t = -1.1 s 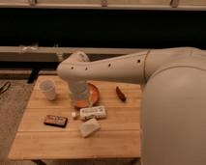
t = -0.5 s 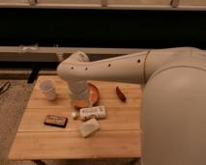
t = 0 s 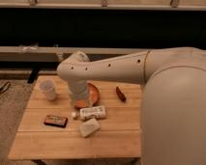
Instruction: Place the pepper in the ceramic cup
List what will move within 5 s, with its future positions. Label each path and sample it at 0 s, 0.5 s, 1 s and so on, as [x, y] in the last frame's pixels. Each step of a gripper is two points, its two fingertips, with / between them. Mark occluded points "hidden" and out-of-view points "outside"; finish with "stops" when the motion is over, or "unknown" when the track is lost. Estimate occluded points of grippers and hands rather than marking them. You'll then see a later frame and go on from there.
dark red pepper: [121, 94] [121, 94] [121, 94] [121, 94] [121, 94] [121, 94] [121, 94] [121, 95] [121, 92] [109, 85] [90, 82]
robot's right gripper: [72, 108]/[92, 106] [72, 108]/[92, 106] [72, 108]/[92, 106] [73, 108]/[93, 106] [90, 101]/[108, 99] [106, 93]/[122, 90] [113, 94]/[126, 91] [115, 95]/[124, 93] [117, 92]/[122, 91] [104, 85]/[109, 83] [86, 81]/[91, 79]

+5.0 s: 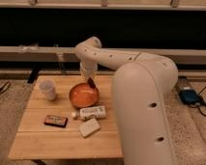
dark red pepper: [90, 82] [86, 78] [81, 74] [75, 73] [68, 79] [61, 77] [55, 77] [49, 78] [43, 80] [42, 82] [46, 87]
robot's right gripper: [86, 81]/[91, 79] [74, 77]/[79, 74] [75, 70]/[80, 67] [68, 75]/[73, 72] [62, 78]/[66, 75] [55, 76]/[59, 72] [49, 76]/[54, 73] [43, 77]/[47, 74] [34, 80]/[39, 76] [28, 86]/[42, 73] [30, 86]/[45, 73]

